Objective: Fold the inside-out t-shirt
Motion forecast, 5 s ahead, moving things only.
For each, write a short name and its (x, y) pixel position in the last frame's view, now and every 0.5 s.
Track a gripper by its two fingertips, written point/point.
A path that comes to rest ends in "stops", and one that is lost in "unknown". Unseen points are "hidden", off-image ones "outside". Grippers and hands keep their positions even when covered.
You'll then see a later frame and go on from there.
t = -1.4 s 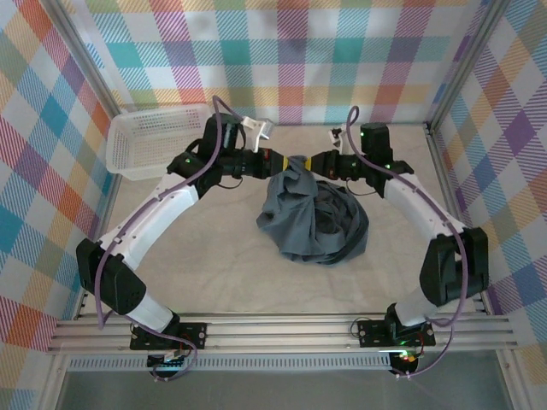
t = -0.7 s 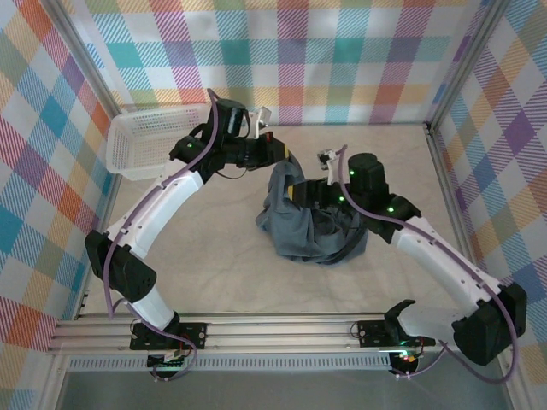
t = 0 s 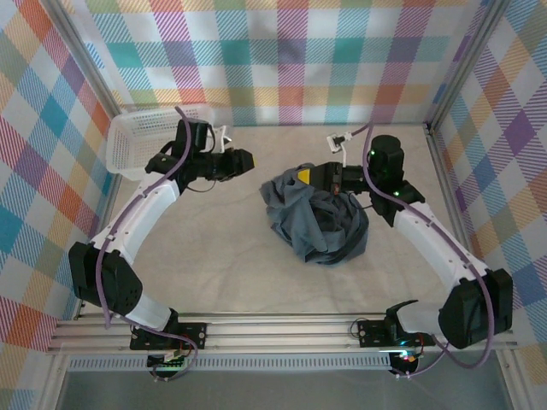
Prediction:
robot's left gripper: (249, 167)/(255, 164) (269, 189)/(279, 197) (279, 176)/(293, 190) (290, 179)/(290, 179) (299, 172)/(299, 172) (301, 167)/(301, 167) (299, 165)/(299, 165) (268, 167)/(268, 167) (271, 180)/(286, 196) (273, 175)/(290, 182) (262, 186)/(262, 186)
robot's right gripper: (299, 176)/(299, 176) (294, 181)/(294, 181) (295, 182)/(295, 182) (308, 171)/(309, 172) (318, 186)/(323, 188) (304, 190)/(311, 191) (302, 180)/(305, 180) (317, 175)/(317, 175) (304, 183)/(305, 183) (304, 185)/(304, 185) (307, 187)/(307, 187)

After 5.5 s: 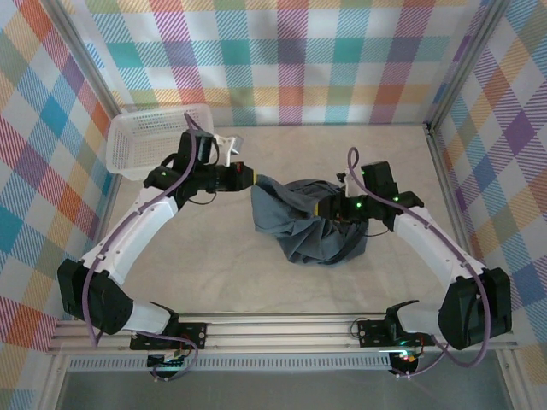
dark gray t-shirt: (312, 220) (296, 226) (280, 231) (281, 230) (284, 227) (290, 224) (295, 220) (297, 220) (296, 220) (294, 219) (287, 217)
robot's left gripper: (255, 177)/(255, 177) (198, 187)/(198, 187) (190, 193)/(207, 187) (280, 218)/(295, 218) (250, 189)/(252, 188) (310, 206)/(328, 216) (293, 182)/(314, 189) (287, 179)/(308, 189) (311, 178)/(311, 178) (303, 176)/(303, 176) (302, 171)/(302, 171)
robot's right gripper: (315, 212)/(321, 214) (305, 193)/(318, 192) (328, 191)/(346, 197) (327, 212)/(330, 213) (337, 181)/(337, 181) (333, 171)/(333, 171) (326, 168)/(326, 168) (325, 169)/(325, 169) (338, 170)/(338, 170) (340, 174)/(352, 180) (314, 194)/(320, 197)

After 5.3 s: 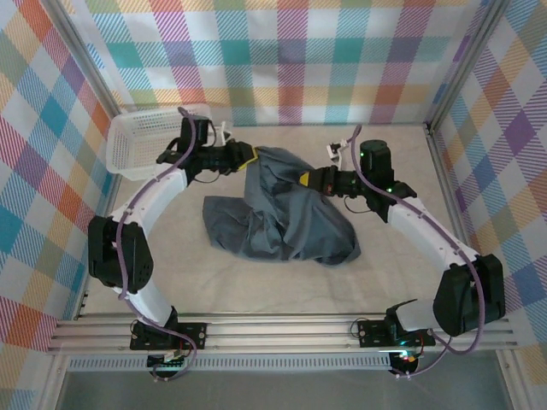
robot's left gripper: (255, 160)/(259, 156) (248, 178)/(258, 173) (289, 197)/(297, 189) (286, 168)/(286, 167) (284, 168)/(285, 168) (283, 153)/(283, 153) (253, 151)/(266, 145) (286, 189)/(295, 183) (247, 196)/(265, 195) (291, 156)/(306, 165) (313, 164)/(313, 164)
robot's right gripper: (302, 181)/(302, 181) (300, 183)/(300, 183) (299, 184)/(299, 184) (316, 190)/(319, 191) (312, 185)/(329, 178) (289, 172)/(289, 172) (296, 156)/(296, 156) (296, 153)/(296, 153) (313, 148)/(313, 148) (316, 151)/(316, 151) (317, 155)/(317, 155)

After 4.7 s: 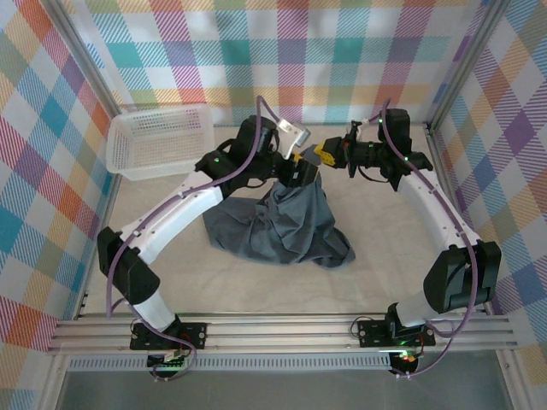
robot's left gripper: (302, 160)/(316, 170) (310, 156)/(310, 156) (301, 154)/(301, 154) (296, 148)/(296, 148) (253, 146)/(262, 142) (258, 176)/(274, 176) (286, 171)/(291, 170) (278, 138)/(278, 138) (279, 155)/(279, 155) stops
robot's right gripper: (316, 151)/(316, 151) (321, 152)/(323, 157) (324, 164)/(330, 164) (308, 163)/(308, 163) (308, 157)/(308, 157) (304, 160)/(304, 160) (305, 157)/(305, 157) (321, 161)/(323, 163) (294, 172)/(307, 164) (278, 168)/(291, 157) (317, 163)/(326, 161)

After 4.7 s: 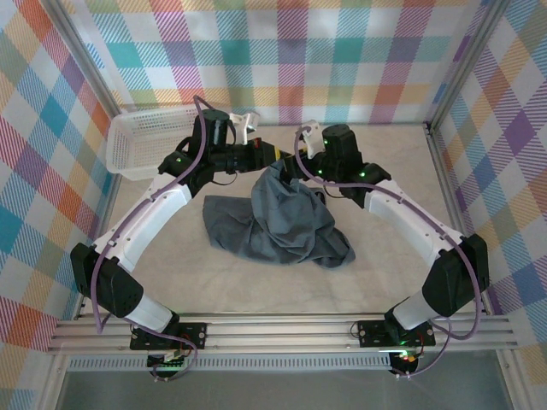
dark gray t-shirt: (277, 220) (277, 220) (277, 220) (277, 219) (278, 221) (279, 225) (278, 227) (273, 223) (267, 217) (264, 216) (262, 214)
robot's left gripper: (279, 155)/(279, 155) (278, 157)/(278, 156) (278, 156)/(278, 156) (277, 156)/(278, 156) (282, 152)/(283, 152) (315, 185)/(328, 191) (269, 184)/(286, 185) (267, 208)/(267, 208) (250, 182)/(250, 182) (253, 186)/(255, 186) (248, 185)/(248, 185)
robot's right gripper: (288, 159)/(300, 152) (316, 171)/(319, 170) (283, 176)/(298, 164) (292, 168)/(303, 161) (322, 187)/(329, 187) (339, 224)/(356, 229) (338, 204)/(354, 213) (332, 216)/(332, 216) (316, 197)/(326, 202) (304, 199)/(312, 204) (308, 192)/(319, 196)

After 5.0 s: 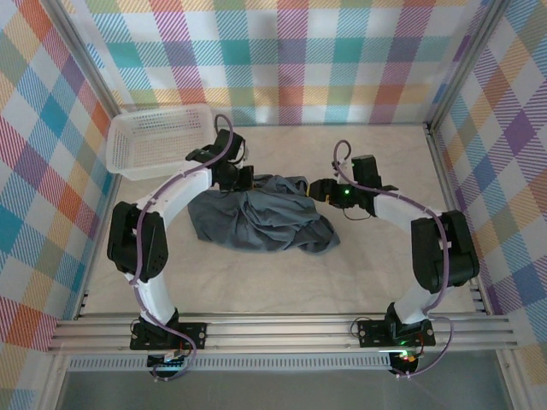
dark gray t-shirt: (262, 214) (262, 214) (262, 214) (262, 214) (262, 214) (262, 214) (262, 214) (263, 213) (264, 212) (268, 210) (271, 208)
robot's left gripper: (248, 185)/(248, 185) (248, 186)/(249, 186) (240, 173)/(240, 173) (247, 170)/(247, 170) (248, 171)/(248, 171) (248, 173)/(248, 173) (247, 173)/(247, 173) (244, 168)/(252, 165) (243, 172)/(255, 170) (242, 224)/(263, 224) (255, 237)/(259, 237)
robot's right gripper: (308, 192)/(319, 196) (305, 201)/(308, 202) (313, 190)/(313, 190) (312, 224)/(315, 226) (300, 235)/(308, 232) (286, 238)/(301, 230) (298, 220)/(298, 220) (305, 197)/(305, 197) (307, 192)/(308, 192) (316, 156)/(316, 156) (321, 148)/(321, 148)

